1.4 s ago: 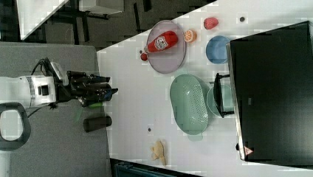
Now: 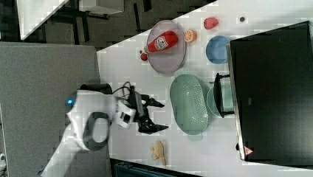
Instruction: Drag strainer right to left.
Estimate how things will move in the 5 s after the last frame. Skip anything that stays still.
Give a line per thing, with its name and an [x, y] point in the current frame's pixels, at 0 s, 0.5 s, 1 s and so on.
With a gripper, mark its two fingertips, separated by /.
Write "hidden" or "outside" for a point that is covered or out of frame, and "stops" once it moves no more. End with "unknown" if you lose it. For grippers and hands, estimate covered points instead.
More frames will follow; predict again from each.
green oval strainer: [189, 104] [189, 104] [188, 104] [182, 108] [175, 110] [168, 111] [158, 111] [148, 110] [138, 109] [134, 109] [132, 110]
robot gripper: [164, 106]/[169, 127] [174, 99]/[178, 119] [183, 93]/[186, 112] [178, 97]/[181, 116] [170, 99]/[173, 117] [162, 100]/[163, 118] [153, 99]/[154, 116] [144, 98]/[145, 115] [136, 97]/[138, 114] [126, 97]/[130, 112] [116, 96]/[121, 109]

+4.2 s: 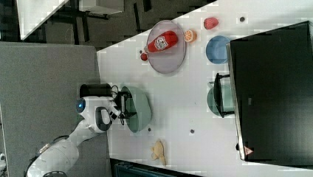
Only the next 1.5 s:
green oval strainer: [135, 109] [133, 109] [131, 110] [129, 111]
robot gripper: [133, 97]/[136, 113] [123, 96]/[127, 111] [113, 96]/[118, 109] [103, 96]/[108, 107]

